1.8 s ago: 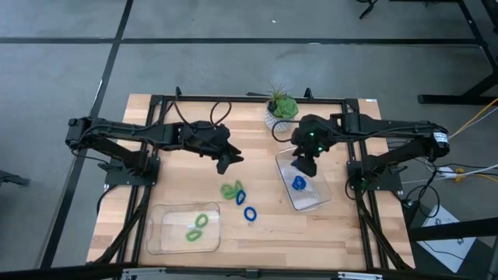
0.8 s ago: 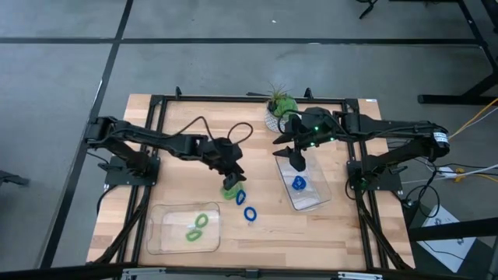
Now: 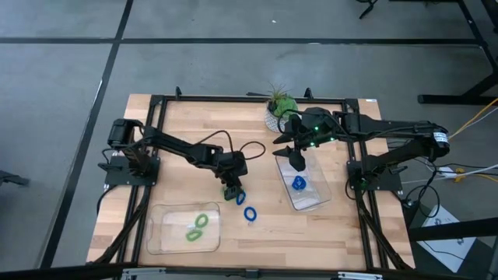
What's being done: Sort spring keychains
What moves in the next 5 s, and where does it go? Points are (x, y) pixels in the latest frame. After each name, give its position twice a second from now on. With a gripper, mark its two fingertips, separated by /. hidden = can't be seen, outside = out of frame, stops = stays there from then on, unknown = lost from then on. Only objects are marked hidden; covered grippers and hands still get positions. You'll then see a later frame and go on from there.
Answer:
green spring keychain: hidden (238, 188) (239, 189) (238, 188) (237, 186) (237, 186) (237, 186) (237, 185) (236, 185) (234, 182) (231, 176)
robot's left gripper: (241, 187)/(242, 193) (240, 193)/(241, 200) (240, 194)/(241, 199) (239, 194)/(239, 195) (238, 188)/(238, 188) (235, 184)/(235, 184) (235, 183)/(236, 188) (235, 177)/(237, 184) (234, 179)/(236, 185) (231, 176)/(232, 179) (228, 174)/(228, 174)

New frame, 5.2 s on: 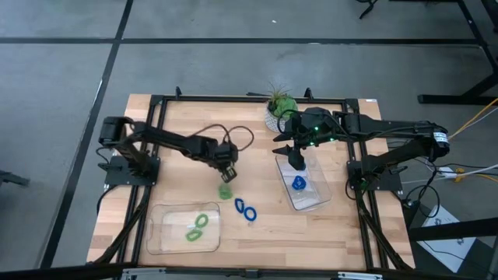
green spring keychain: (229, 173) (229, 141) (225, 127) (222, 150) (217, 178) (188, 215) (175, 231) (179, 231) (183, 232) stops
robot's left gripper: (228, 164)/(228, 164) (227, 137)/(227, 137) (221, 123)/(221, 123) (229, 139)/(229, 139) (219, 173)/(219, 173) (191, 211)/(191, 211) (178, 226)/(177, 226) (179, 219)/(179, 219) (182, 223)/(180, 227) (192, 216)/(189, 223) (221, 194)/(221, 200)

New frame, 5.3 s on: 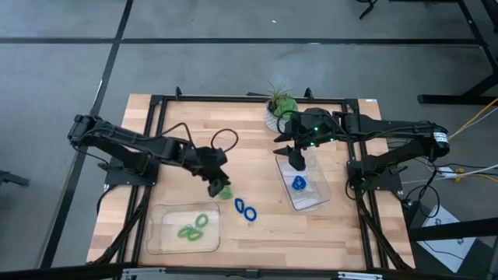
green spring keychain: (185, 232) (185, 232) (185, 232) (185, 232) (186, 232) (186, 230) (186, 223) stops
robot's left gripper: (229, 180)/(230, 184) (230, 180)/(232, 184) (228, 188)/(230, 193) (226, 190)/(228, 194) (221, 190)/(222, 195) (222, 190)/(222, 195) (222, 190)/(224, 195) (224, 183)/(227, 186) (223, 180)/(225, 184) stops
robot's right gripper: (273, 152)/(274, 141) (279, 155)/(280, 145) stops

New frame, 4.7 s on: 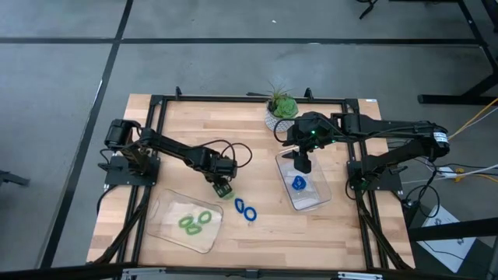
green spring keychain: (227, 194) (227, 194) (227, 193) (226, 186) hidden (235, 148) (246, 147) (250, 161) (235, 202) (215, 232) (199, 236)
robot's left gripper: (217, 178)/(222, 185) (221, 182)/(224, 189) (219, 180)/(222, 184) (221, 177)/(221, 178) (224, 161)/(225, 161) (230, 139)/(230, 139) (245, 135)/(245, 135) (253, 152)/(253, 152) (241, 198)/(240, 198) (219, 233)/(219, 233) (194, 235)/(194, 235)

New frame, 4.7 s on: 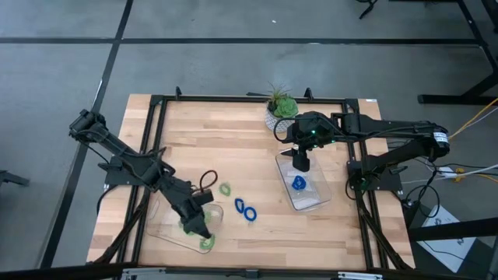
green spring keychain: (207, 241) (193, 232) (181, 224) (178, 220) (181, 224) (181, 230) stops
robot's left gripper: (210, 237)/(210, 237) (185, 228)/(185, 228) (179, 217)/(180, 218) (174, 213)/(175, 214) (173, 212)/(177, 216) (195, 214)/(199, 217) (229, 194)/(231, 197) (234, 161)/(236, 165) (230, 148)/(233, 153) (241, 141)/(243, 145) (243, 148)/(245, 153)
robot's right gripper: (281, 154)/(282, 143) (282, 154)/(282, 143) (282, 154)/(282, 143) (282, 154)/(282, 143) (282, 154)/(282, 143) (282, 154)/(282, 143) (282, 154)/(282, 143) (281, 153)/(282, 143) (281, 153)/(281, 142) (281, 158)/(282, 148) (274, 179)/(275, 169)

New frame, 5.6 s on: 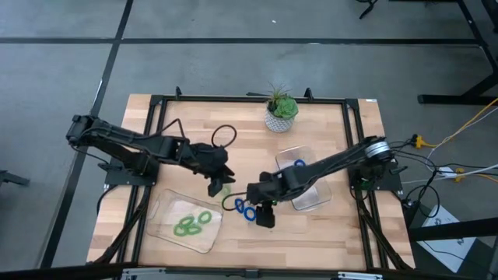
blue spring keychain: (250, 214) (250, 214) (250, 214) (249, 212) (241, 205) (226, 197) (238, 191) (253, 183) (269, 174) (283, 171) (296, 171)
robot's left gripper: (235, 175)/(236, 180) (217, 173)/(217, 179) (209, 163)/(209, 169) (208, 163)/(209, 169) (207, 162)/(208, 168) (206, 162)/(207, 168) (206, 158)/(207, 164) (206, 155)/(208, 161) (208, 156)/(210, 161) (211, 159)/(214, 164) (212, 160)/(215, 165)
robot's right gripper: (256, 210)/(257, 200) (253, 214)/(256, 204) (252, 211)/(254, 202) (254, 205)/(254, 203) (248, 199)/(248, 198) (226, 191)/(226, 191) (240, 185)/(240, 184) (255, 171)/(255, 170) (267, 166)/(266, 165) (285, 162)/(285, 161) (296, 169)/(296, 168)

